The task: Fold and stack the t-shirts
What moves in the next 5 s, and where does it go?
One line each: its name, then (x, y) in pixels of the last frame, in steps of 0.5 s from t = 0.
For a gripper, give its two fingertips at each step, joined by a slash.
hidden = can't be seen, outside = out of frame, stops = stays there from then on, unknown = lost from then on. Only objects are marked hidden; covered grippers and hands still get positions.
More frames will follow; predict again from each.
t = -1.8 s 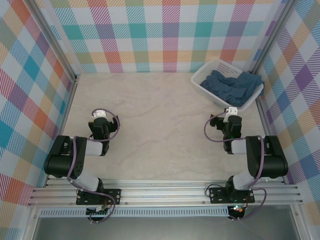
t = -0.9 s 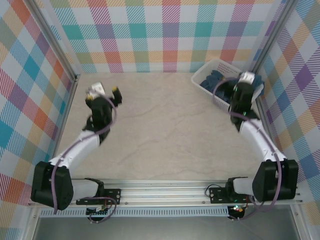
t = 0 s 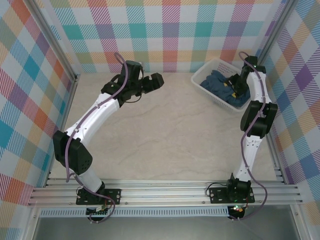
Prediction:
dark blue t-shirt: (231, 88) (229, 83) (223, 72) (201, 50) (154, 129) (156, 137) (156, 138) (155, 137) (160, 125) (173, 99) (168, 97)
robot's left gripper: (147, 87)/(161, 81) (146, 89)/(160, 84) (144, 90)/(158, 85) (119, 95)/(136, 88) (104, 104)/(117, 99) (127, 119)/(142, 117) (144, 115)/(154, 117) (138, 110)/(138, 110) (145, 92)/(145, 93) (169, 79)/(170, 79) (112, 99)/(112, 98)
robot's right gripper: (226, 86)/(232, 94) (226, 95)/(227, 95) (230, 39)/(230, 39) (201, 1)/(201, 1) (153, 77)/(153, 77) (157, 98)/(157, 98) (157, 98)/(157, 98) (161, 96)/(162, 96) (171, 69)/(171, 69) (190, 34)/(190, 34) (149, 63)/(157, 64)

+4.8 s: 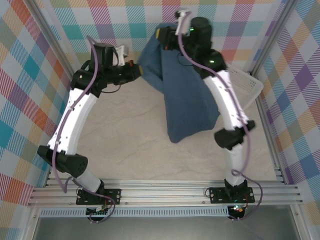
dark blue t-shirt: (182, 82) (148, 121) (148, 121) (147, 121) (144, 119) (147, 123) stops
robot's left gripper: (140, 72)/(140, 72) (99, 115)/(103, 113) (98, 137)/(106, 132) (106, 134)/(106, 134) (101, 126)/(101, 126) (96, 123)/(96, 123) (90, 131)/(97, 128) (111, 159)/(117, 154) (115, 155)/(116, 154) (113, 156)/(118, 152) (117, 156)/(117, 156)
robot's right gripper: (159, 31)/(161, 31) (165, 103)/(173, 105) (178, 143)/(188, 146) (181, 151)/(181, 151) (192, 128)/(192, 128) (203, 112)/(203, 112) (197, 112)/(204, 116) (202, 133)/(209, 137) stops

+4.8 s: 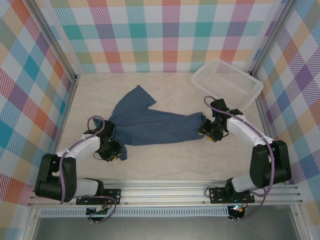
dark blue t-shirt: (147, 124) (147, 124) (148, 124) (149, 125) (153, 129) (155, 131) (155, 131) (156, 131) (155, 125) stops
robot's left gripper: (116, 157)/(118, 155) (111, 153)/(111, 153) (106, 151)/(106, 151) (102, 146)/(103, 146) (101, 145)/(101, 145) (101, 145)/(101, 145) (102, 143)/(102, 143) (100, 144)/(100, 144) (99, 146)/(99, 146) stops
robot's right gripper: (201, 133)/(208, 137) (201, 133)/(208, 138) (200, 137)/(200, 137) (204, 137)/(204, 137) (203, 157)/(204, 157) (206, 141)/(211, 143) (208, 151)/(210, 152) (198, 134)/(199, 135) (185, 106)/(189, 108) (200, 125)/(209, 129) (201, 147)/(209, 152)

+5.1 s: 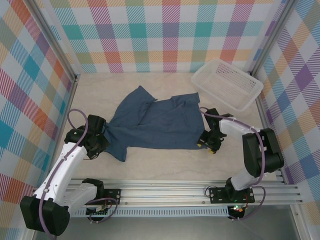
dark blue t-shirt: (154, 124) (155, 124) (145, 116) (134, 103) (129, 116) (138, 92) (128, 71) (129, 96) (131, 121) (131, 130) (131, 130)
robot's left gripper: (100, 148)/(100, 148) (101, 146)/(101, 146) (96, 112)/(96, 112) (53, 86)/(53, 86) (65, 40)/(65, 40) (78, 39)/(78, 39) (49, 45)/(49, 45) outside (83, 38)/(85, 34) (92, 89)/(99, 81) (109, 127)/(113, 123)
robot's right gripper: (200, 146)/(208, 151) (205, 147)/(205, 148) (193, 103)/(193, 103) (206, 78)/(206, 78) (193, 62)/(193, 62) (191, 45)/(191, 45) (204, 47)/(204, 47) (231, 49)/(231, 49) (182, 49)/(186, 54) (179, 80)/(186, 86) (171, 118)/(177, 122)

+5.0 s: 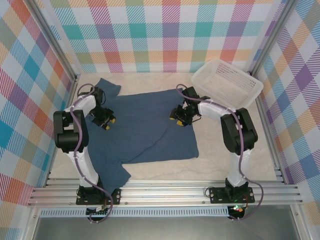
dark blue t-shirt: (131, 130) (133, 121) (135, 114) (135, 112) (135, 112) (135, 112) (135, 112) (135, 114) (134, 117) (133, 120) (135, 120)
robot's left gripper: (109, 127)/(113, 123) (114, 114)/(117, 110) (114, 106)/(121, 99) (103, 139)/(109, 132) (108, 170)/(114, 162) (111, 172)/(115, 167) (110, 164)/(110, 164) (107, 164)/(107, 164) (106, 162)/(106, 162) (98, 170)/(98, 170) (98, 172)/(98, 172)
robot's right gripper: (171, 118)/(177, 122) (173, 107)/(179, 111) (176, 96)/(182, 100) (186, 98)/(192, 103) (188, 121)/(194, 126) (190, 124)/(196, 129) (196, 126)/(202, 131) (199, 129)/(203, 133) (201, 130)/(201, 130) (202, 134)/(202, 134) (203, 147)/(203, 147)

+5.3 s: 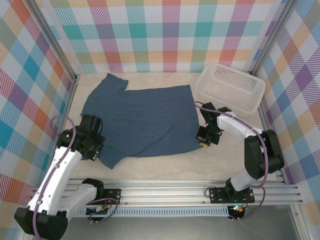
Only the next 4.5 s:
dark blue t-shirt: (137, 121) (138, 117) (138, 115) stops
robot's left gripper: (98, 148)/(98, 148) (101, 125)/(101, 125) (99, 117)/(99, 117) (97, 115)/(97, 115) (96, 115)/(96, 115) (96, 115)/(98, 113) (100, 123)/(105, 117) (109, 136)/(113, 132) (110, 132)/(110, 132) (115, 119)/(115, 119)
robot's right gripper: (203, 144)/(203, 144) (201, 133)/(201, 133) (199, 124)/(199, 124) (198, 120)/(198, 120) (197, 118)/(197, 118) (195, 114)/(198, 115) (195, 120)/(199, 122) (190, 128)/(192, 129) stops

